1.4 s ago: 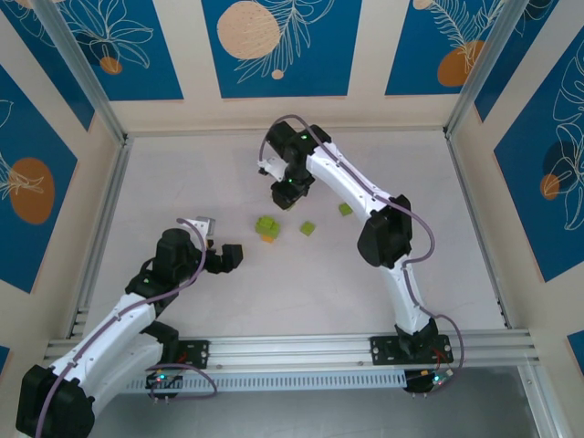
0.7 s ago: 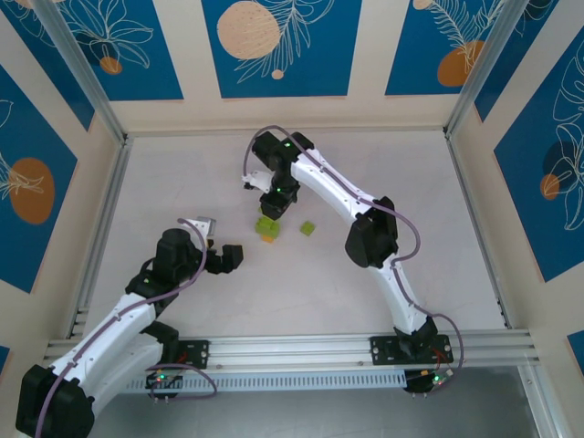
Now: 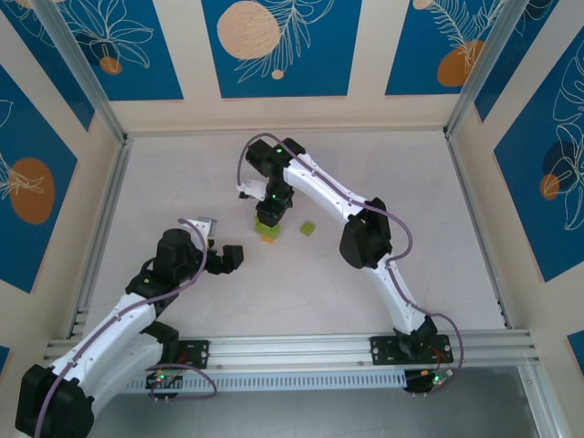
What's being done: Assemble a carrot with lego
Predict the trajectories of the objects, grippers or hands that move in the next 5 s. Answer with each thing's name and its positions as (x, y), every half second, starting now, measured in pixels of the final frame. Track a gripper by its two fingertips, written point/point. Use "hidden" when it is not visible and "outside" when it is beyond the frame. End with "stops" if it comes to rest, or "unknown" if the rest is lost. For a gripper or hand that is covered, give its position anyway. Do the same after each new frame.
robot's right gripper: (274, 220)/(278, 214) (274, 221)/(278, 214) (274, 221)/(277, 212) (271, 221)/(275, 210) (267, 227)/(274, 208) (264, 204)/(268, 194) (270, 199)/(271, 196) (267, 207)/(269, 205) (268, 210)/(270, 208) (267, 214)/(268, 212) (267, 217)/(269, 215)

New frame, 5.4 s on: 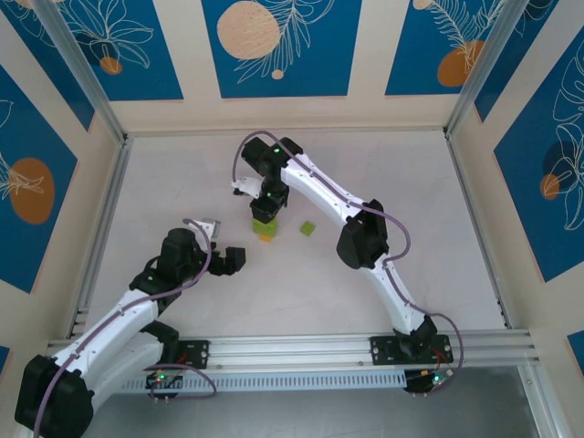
robot's left gripper: (215, 243)/(242, 249) (215, 244)/(243, 249) (216, 244)/(243, 250) (216, 244)/(243, 250) (220, 231)/(248, 240) (222, 227)/(250, 237) (224, 229)/(251, 239) stops
robot's right gripper: (268, 217)/(270, 214) (268, 218)/(270, 215) (266, 213)/(271, 205) (268, 196)/(276, 186) (309, 236)/(326, 224) (314, 227)/(330, 216) (308, 228)/(323, 217) (310, 226)/(317, 221) (316, 233)/(326, 232) stops

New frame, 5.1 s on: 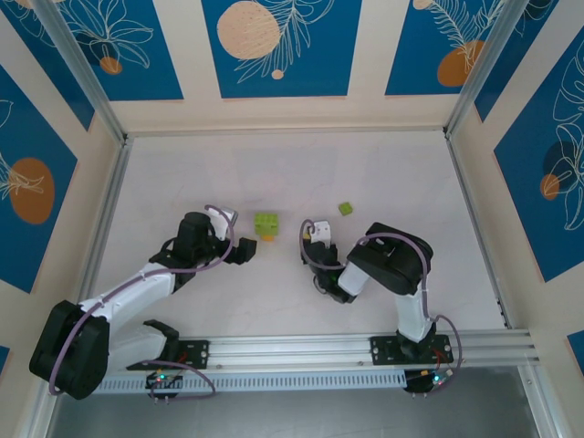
green and orange lego assembly: (266, 228) (266, 228) (266, 228) (267, 227) (269, 226) (269, 225) (270, 226) (272, 231) (276, 247) stops
green lego brick: (266, 219) (266, 219) (266, 219) (267, 218) (267, 217) (267, 216) (268, 216) (269, 219) (273, 234) stops
small green lego brick: hidden hidden (321, 232) (320, 234) (319, 235) (318, 237) (316, 237) (311, 229) (302, 210) (290, 216) (287, 220)
robot's left gripper: (227, 230)/(254, 240) (229, 229)/(255, 241) (240, 220)/(264, 236) (251, 209)/(273, 227) (258, 211)/(275, 227) (262, 215)/(275, 228) (265, 218)/(276, 230) (269, 223)/(275, 229) (274, 244)/(278, 250) (274, 240)/(277, 248) (280, 237)/(282, 244)
robot's right gripper: (316, 233)/(325, 233) (314, 243)/(323, 241) (324, 230)/(333, 227) (328, 229)/(336, 226) (324, 233)/(332, 230) (321, 236)/(329, 233) (319, 236)/(327, 233) (314, 234)/(322, 230) (302, 208)/(307, 203) (291, 215)/(294, 210) (289, 225)/(290, 220)

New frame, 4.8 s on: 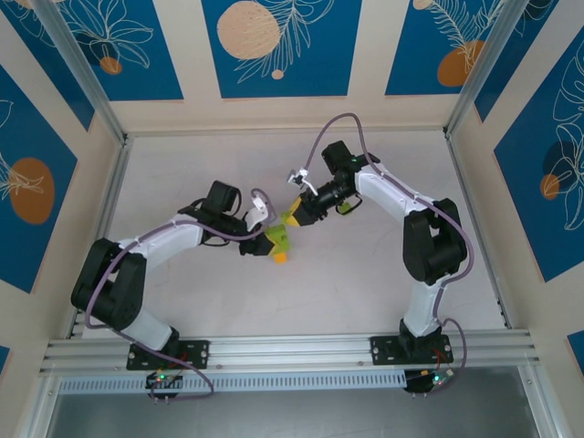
green and orange lego assembly: (277, 245) (278, 248) (278, 251) (277, 251) (275, 251) (273, 252) (273, 244) (276, 229) (255, 218) hidden hidden
green lego brick: (275, 233) (276, 235) (276, 237) (275, 237) (273, 236) (270, 237) (270, 229) (271, 214) (255, 205) hidden hidden
small green lego brick: (287, 218) (285, 223) (284, 225) (284, 226) (283, 227) (280, 229) (280, 221) (280, 206) (261, 196) hidden hidden
robot's left gripper: (276, 239)/(279, 247) (279, 239)/(281, 247) (276, 245)/(278, 252) (275, 244)/(276, 251) (274, 245)/(275, 252) (271, 245)/(272, 251) (269, 246)/(270, 252) (274, 224)/(275, 230) (252, 212)/(260, 216) (233, 207)/(243, 204) (227, 224)/(236, 219)
robot's right gripper: (291, 222)/(292, 218) (289, 227)/(290, 223) (289, 232)/(290, 228) (289, 234)/(289, 229) (287, 236)/(288, 231) (284, 236)/(284, 231) (283, 237)/(283, 233) (295, 228)/(304, 210) (337, 179)/(369, 174) (349, 205)/(381, 205) (345, 200)/(370, 197)

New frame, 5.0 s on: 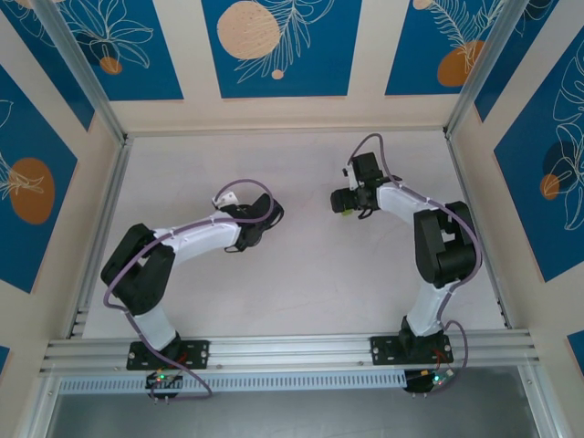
robot's left gripper: (227, 224)/(236, 220) (233, 228)/(242, 223) (237, 232)/(250, 226) (239, 233)/(255, 225) (244, 234)/(261, 227) (246, 238)/(263, 231) (251, 241)/(268, 235) (259, 240)/(276, 234) (276, 235)/(293, 229) (251, 203)/(273, 200) (195, 222)/(224, 223)
robot's right gripper: (345, 201)/(370, 197) (346, 213)/(368, 208) (346, 214)/(366, 209) (346, 213)/(365, 207) (344, 203)/(358, 199) (342, 205)/(358, 200) (344, 207)/(356, 203) (345, 207)/(355, 203) (346, 206)/(354, 203) (336, 214)/(345, 213) (327, 240)/(342, 238)

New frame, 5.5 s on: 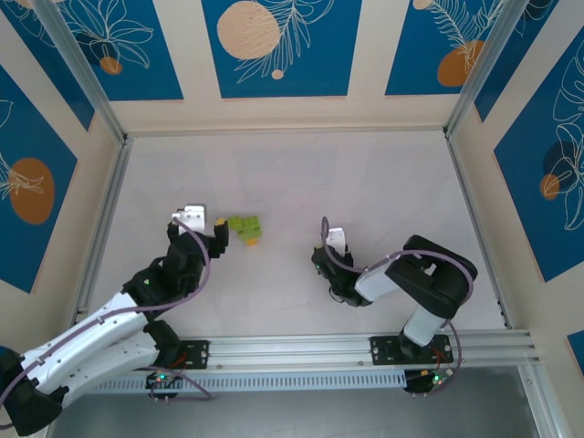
robot's left gripper: (184, 219)/(215, 219) (194, 221)/(229, 230) (220, 221)/(248, 240) (221, 209)/(248, 228) (231, 205)/(254, 224) (235, 211)/(257, 229) (240, 211)/(259, 228) (244, 213)/(260, 229) (247, 214)/(261, 229) (247, 220)/(257, 233) (244, 220)/(254, 231)
robot's right gripper: (329, 243)/(342, 243) (330, 243)/(339, 243) (325, 242)/(334, 241) stops

